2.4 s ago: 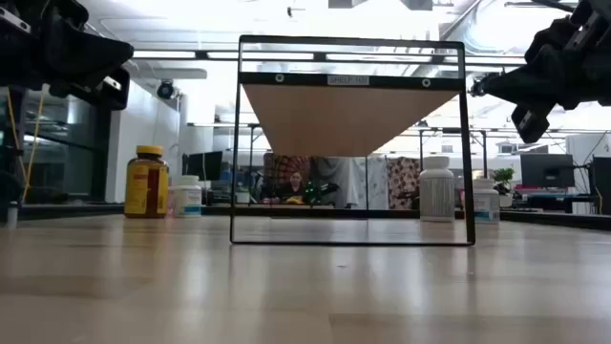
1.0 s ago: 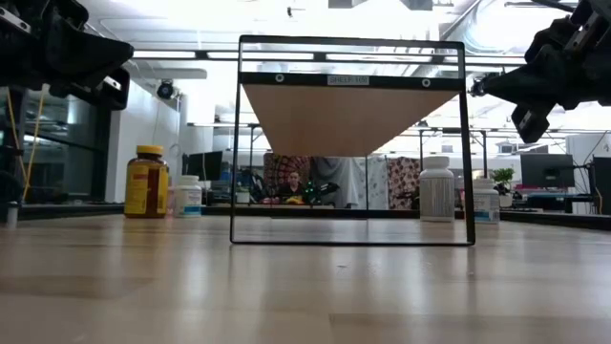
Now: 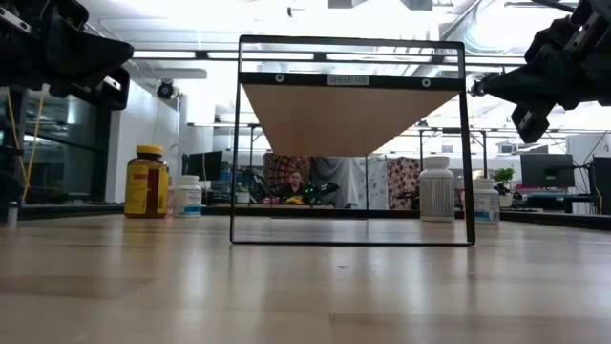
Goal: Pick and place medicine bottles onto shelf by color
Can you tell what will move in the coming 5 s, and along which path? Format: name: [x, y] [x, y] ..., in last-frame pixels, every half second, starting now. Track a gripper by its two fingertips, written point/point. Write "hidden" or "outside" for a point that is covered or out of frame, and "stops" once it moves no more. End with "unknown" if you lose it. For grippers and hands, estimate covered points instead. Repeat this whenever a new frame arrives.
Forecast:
robot's right gripper: [481, 92]/[481, 92] [481, 92]/[481, 92] [481, 91]/[481, 92] [481, 92]/[481, 92] [478, 82]/[478, 82] [480, 28]/[480, 29] [438, 43]/[458, 68] [417, 122]/[450, 124] [419, 153]/[453, 154] [421, 163]/[454, 165] [425, 166]/[447, 167]

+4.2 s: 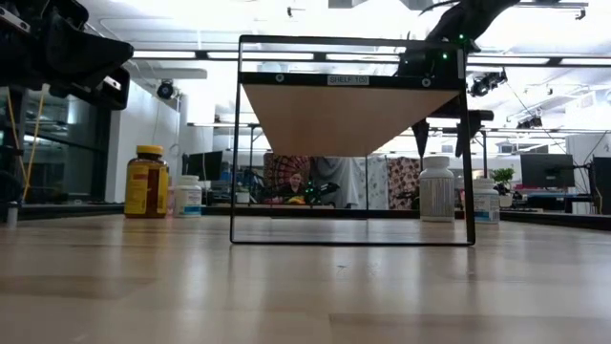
robot's left gripper: [131, 49]/[131, 48] [131, 49]/[131, 48] [131, 49]/[131, 48] [131, 49]/[131, 48] [131, 49]/[131, 48] [131, 49]/[131, 48] [131, 48]/[131, 48] [131, 49]/[131, 48] [131, 49]/[131, 48] [139, 52]/[139, 52] [145, 9]/[145, 9]
robot's right gripper: [423, 155]/[457, 157] [421, 165]/[451, 168] [426, 165]/[447, 167] [409, 89]/[426, 96] [371, 44]/[386, 54] [349, 88]/[365, 94] [342, 88]/[361, 96] [341, 75]/[358, 83] [367, 18]/[381, 30] outside/[422, 16] outside/[426, 4]

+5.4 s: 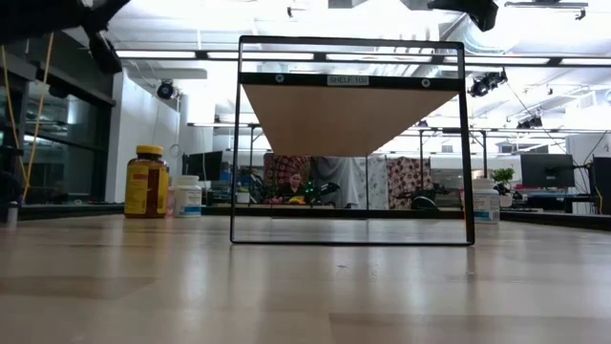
amber bottle with yellow cap: [147, 183] [147, 183] [147, 183] [147, 183] [147, 183] [147, 183] [147, 183] [144, 179] [140, 168] [153, 147] [231, 82]
robot's left gripper: outside [159, 18]/outside [142, 90]/[162, 88] [132, 131]/[155, 137] [134, 139]/[159, 144] [136, 140]/[164, 142] [136, 143]/[164, 144] [132, 156]/[160, 157] [135, 157]/[158, 158] [139, 116]/[160, 115] [213, 51]/[229, 41]
robot's right gripper: outside/[428, 8] outside/[433, 13] [439, 27]/[440, 30] [440, 29]/[440, 32] [440, 31]/[440, 31] [440, 31]/[440, 32] [440, 31]/[440, 32] [430, 47]/[430, 48] [427, 49]/[427, 49] [422, 43]/[423, 43] [414, 21]/[414, 22]

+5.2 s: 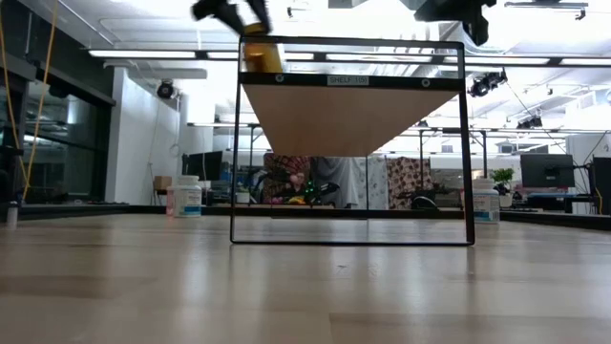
amber bottle with yellow cap: [262, 56] [280, 77] [299, 97] stops
robot's left gripper: [253, 41]/[268, 33] [297, 63]/[311, 59] [298, 77]/[312, 73] [297, 77]/[312, 73] [287, 51]/[305, 41] outside outside outside stops
robot's right gripper: [414, 20]/[414, 21] [414, 20]/[414, 21] [414, 20]/[414, 21] [414, 20]/[414, 21] [413, 19]/[413, 19] [412, 15]/[412, 16] [412, 15]/[412, 16] [411, 22]/[413, 28] [450, 113]/[479, 117] [465, 167]/[494, 163] [462, 183]/[494, 181]

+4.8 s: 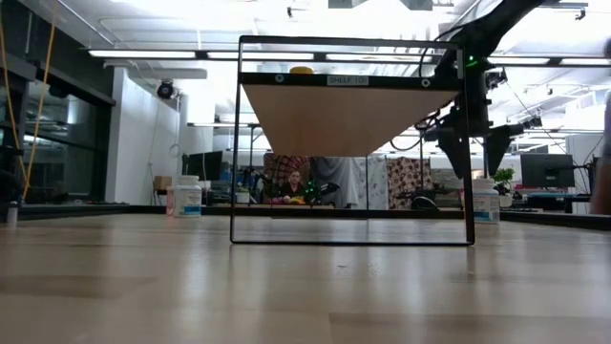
wide white bottle with blue label: [484, 201] [484, 201] [482, 201] [484, 196] [453, 116] [398, 67] [371, 76] hidden hidden hidden hidden
robot's right gripper: [461, 178]/[492, 176] [463, 186]/[494, 186] [469, 186]/[489, 186] [471, 183]/[488, 183] [444, 108]/[459, 115] [393, 31]/[404, 44] [370, 63]/[378, 71] [372, 79]/[380, 85] [370, 89]/[377, 95] [363, 86]/[370, 93] [357, 84]/[367, 94]

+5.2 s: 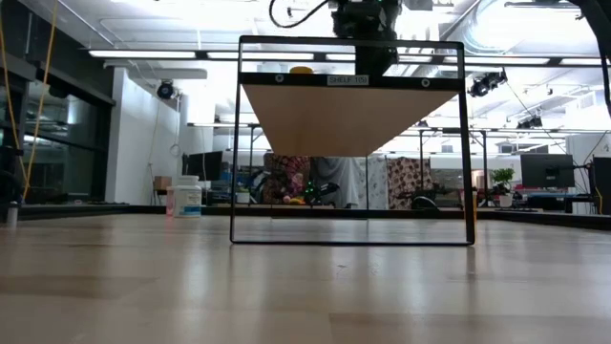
small white bottle with teal label: [188, 196] [188, 196] [188, 196] [188, 196] [188, 196] [188, 196] [188, 196] [188, 196] [189, 196] [193, 193] [202, 185]
robot's left gripper: outside outside outside [208, 4]/outside [183, 113]/[206, 107] [180, 160]/[206, 161] [180, 186]/[207, 186] [181, 188]/[207, 189] [179, 195]/[200, 195] [184, 193]/[203, 194] [196, 183]/[210, 181]
robot's right gripper: [362, 79]/[370, 88] [406, 29]/[412, 48] outside/[412, 14] outside/[411, 16] outside/[412, 18] outside/[412, 21] [407, 1]/[408, 31] [404, 6]/[406, 36] stops

